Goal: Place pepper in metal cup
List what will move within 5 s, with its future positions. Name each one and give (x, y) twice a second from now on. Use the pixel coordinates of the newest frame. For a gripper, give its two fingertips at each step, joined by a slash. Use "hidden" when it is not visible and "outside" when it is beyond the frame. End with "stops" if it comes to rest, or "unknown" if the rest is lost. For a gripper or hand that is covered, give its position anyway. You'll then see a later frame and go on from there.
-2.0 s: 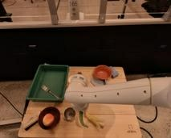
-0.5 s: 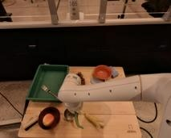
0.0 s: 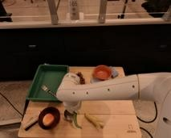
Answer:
green chili pepper: (76, 120) (74, 117) (73, 117) (73, 116) (83, 116) (85, 116) stops
robot's right gripper: (75, 114)/(74, 114) (73, 113)/(72, 112) (76, 113)/(66, 112) (81, 112)/(61, 111) (80, 110)/(60, 109) (81, 108)/(61, 107) stops

